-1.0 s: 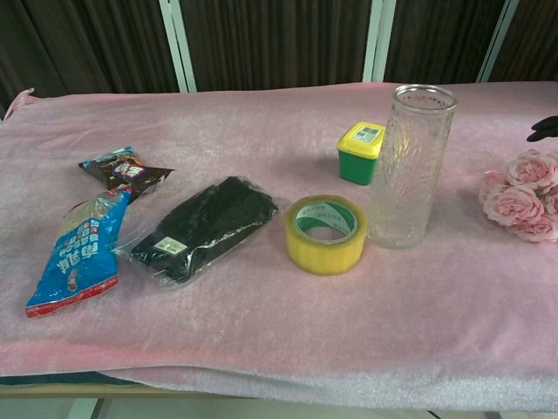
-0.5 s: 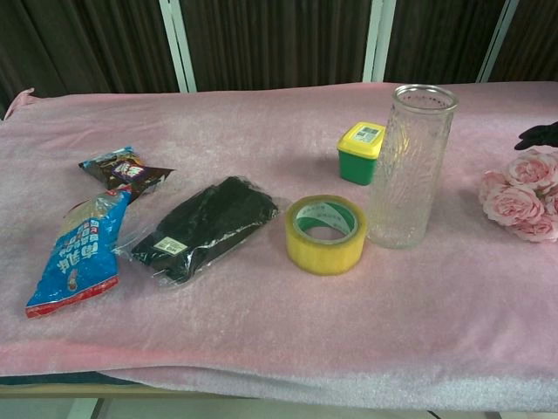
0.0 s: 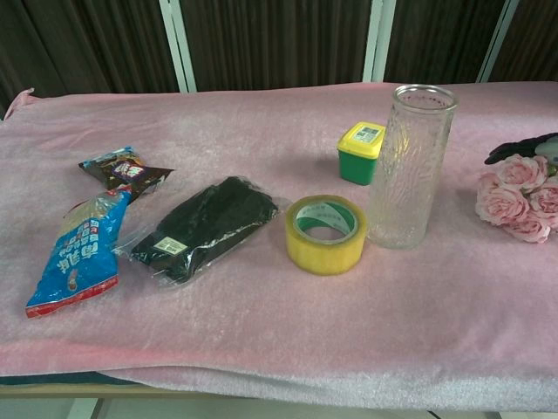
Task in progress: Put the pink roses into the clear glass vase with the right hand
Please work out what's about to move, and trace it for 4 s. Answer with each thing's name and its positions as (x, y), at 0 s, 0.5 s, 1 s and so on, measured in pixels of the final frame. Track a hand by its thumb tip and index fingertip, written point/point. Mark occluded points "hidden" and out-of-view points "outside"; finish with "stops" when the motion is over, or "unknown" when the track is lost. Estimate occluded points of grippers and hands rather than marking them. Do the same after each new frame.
pink rose bouquet: (526, 197) (542, 186) (547, 64) (545, 46) (505, 13) (491, 8) (485, 24) (452, 45) (431, 52)
black right robot hand: (527, 187)/(486, 161) (556, 176)/(537, 163) outside outside outside outside outside (457, 24)/(465, 10) (486, 11)/(474, 13)

